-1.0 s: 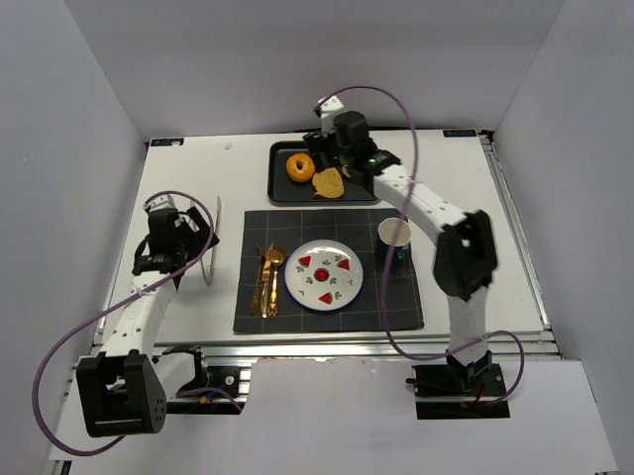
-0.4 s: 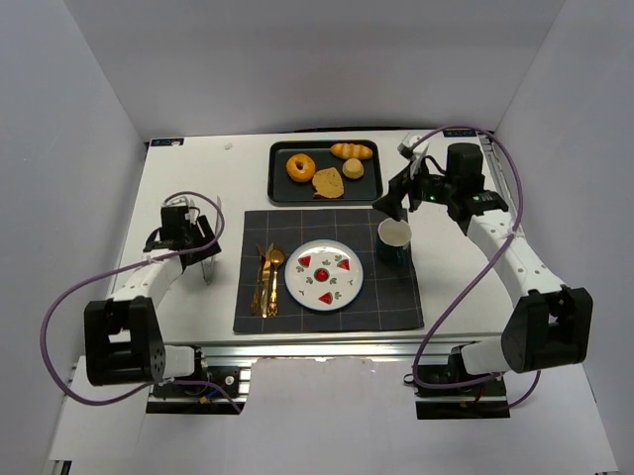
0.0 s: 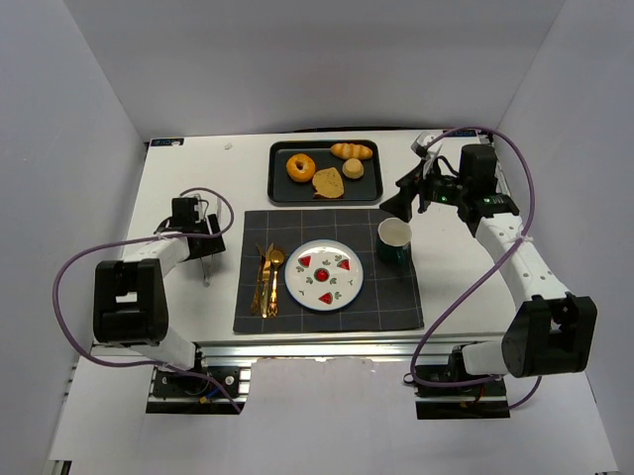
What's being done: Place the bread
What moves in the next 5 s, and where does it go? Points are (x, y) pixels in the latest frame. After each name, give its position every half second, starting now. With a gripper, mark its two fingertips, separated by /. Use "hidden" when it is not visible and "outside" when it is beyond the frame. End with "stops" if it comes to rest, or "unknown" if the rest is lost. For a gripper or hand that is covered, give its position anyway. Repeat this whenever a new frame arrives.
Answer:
slice of bread: (328, 183) (328, 183) (328, 183) (328, 183) (328, 183) (329, 183) (330, 182) (329, 180) (329, 195) (329, 241) (328, 273)
metal tongs: (207, 241) (206, 241) (244, 190) (277, 184) (289, 191) (298, 197) (299, 196) (297, 194) (292, 210) (282, 252) (273, 278)
robot's left gripper: (194, 255)/(218, 249) (207, 248)/(210, 247) (248, 195)/(254, 192) (276, 193)/(284, 187) (289, 201)/(298, 196) (295, 206)/(304, 201) (301, 203)/(304, 201) (300, 198)/(303, 196) (296, 210)/(299, 209) (285, 260)/(288, 258) (278, 285)/(287, 281)
robot's right gripper: (379, 205)/(394, 185) (387, 201)/(402, 183) (392, 199)/(407, 181) (398, 195)/(414, 178) stops

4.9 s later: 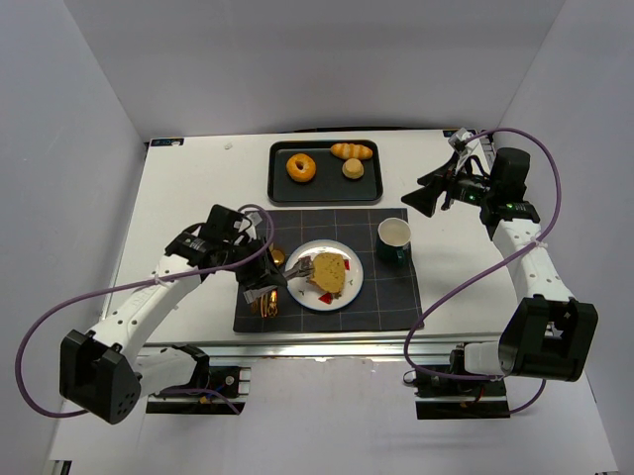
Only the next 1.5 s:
metal tongs: (278, 280) (253, 269) (228, 257) (207, 247)
robot's left gripper: (279, 287)/(286, 283) (274, 258)/(276, 257) (210, 247)/(212, 247) (191, 257)/(219, 257)
robot's right gripper: (401, 197)/(416, 181) (401, 197)/(416, 181) (383, 213)/(396, 191) (372, 209)/(394, 192)

